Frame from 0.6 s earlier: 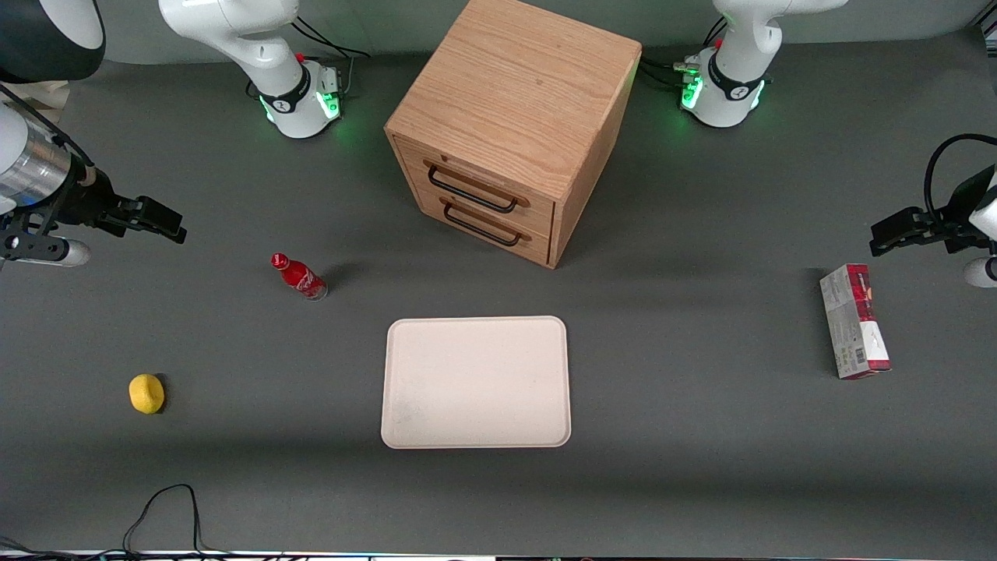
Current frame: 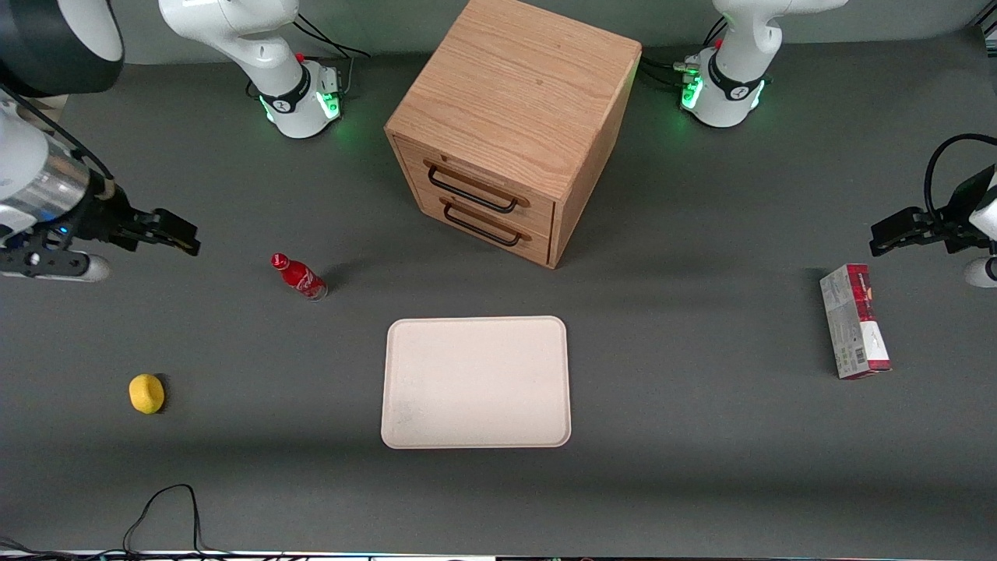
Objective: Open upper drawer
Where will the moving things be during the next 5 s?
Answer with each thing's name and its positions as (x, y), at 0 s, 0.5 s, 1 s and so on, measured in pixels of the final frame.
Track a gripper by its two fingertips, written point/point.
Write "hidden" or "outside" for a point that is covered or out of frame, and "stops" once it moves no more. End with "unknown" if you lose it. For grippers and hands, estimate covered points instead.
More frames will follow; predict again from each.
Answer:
upper wooden drawer with black handle: (513, 125) (513, 125) (513, 125) (513, 125) (513, 125) (498, 150) (475, 187) (455, 220) (443, 240) (437, 248) (436, 249)
gripper: (141, 247)/(198, 250) (291, 249)/(348, 230) (403, 212)/(440, 170) (444, 227)/(474, 185) (443, 228)/(470, 187) (445, 237)/(471, 197) (408, 285)/(438, 246) (372, 337)/(409, 301) (346, 361)/(386, 326) (336, 361)/(380, 325) (289, 371)/(339, 338)

